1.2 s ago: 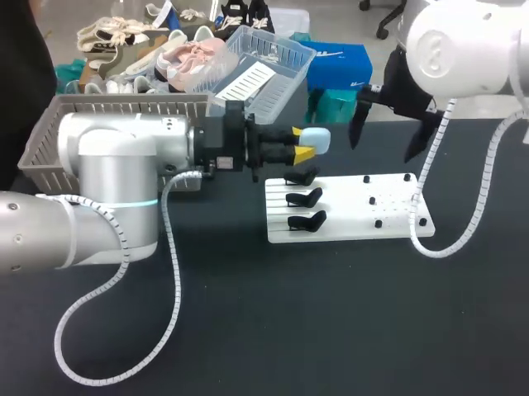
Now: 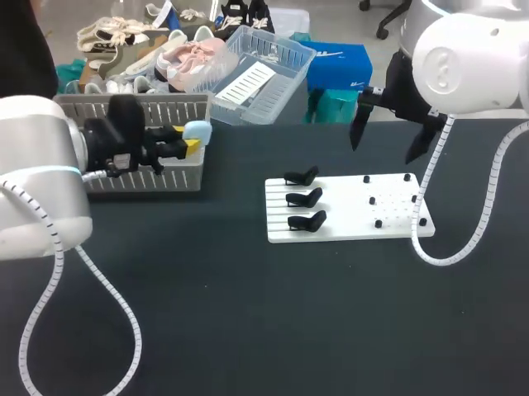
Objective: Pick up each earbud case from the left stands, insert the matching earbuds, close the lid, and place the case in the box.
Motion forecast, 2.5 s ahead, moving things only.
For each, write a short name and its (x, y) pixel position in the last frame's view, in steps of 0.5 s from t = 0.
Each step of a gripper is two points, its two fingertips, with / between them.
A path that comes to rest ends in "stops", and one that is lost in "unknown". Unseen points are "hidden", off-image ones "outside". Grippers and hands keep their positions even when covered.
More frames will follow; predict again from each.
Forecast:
light blue earbud case: (197, 133) (172, 133) (167, 128) hidden hidden hidden
robot's left gripper: (192, 136)/(198, 144) (166, 137)/(174, 143) (160, 132)/(168, 138) (158, 119)/(183, 135) (174, 113)/(206, 138) (196, 110)/(222, 137)

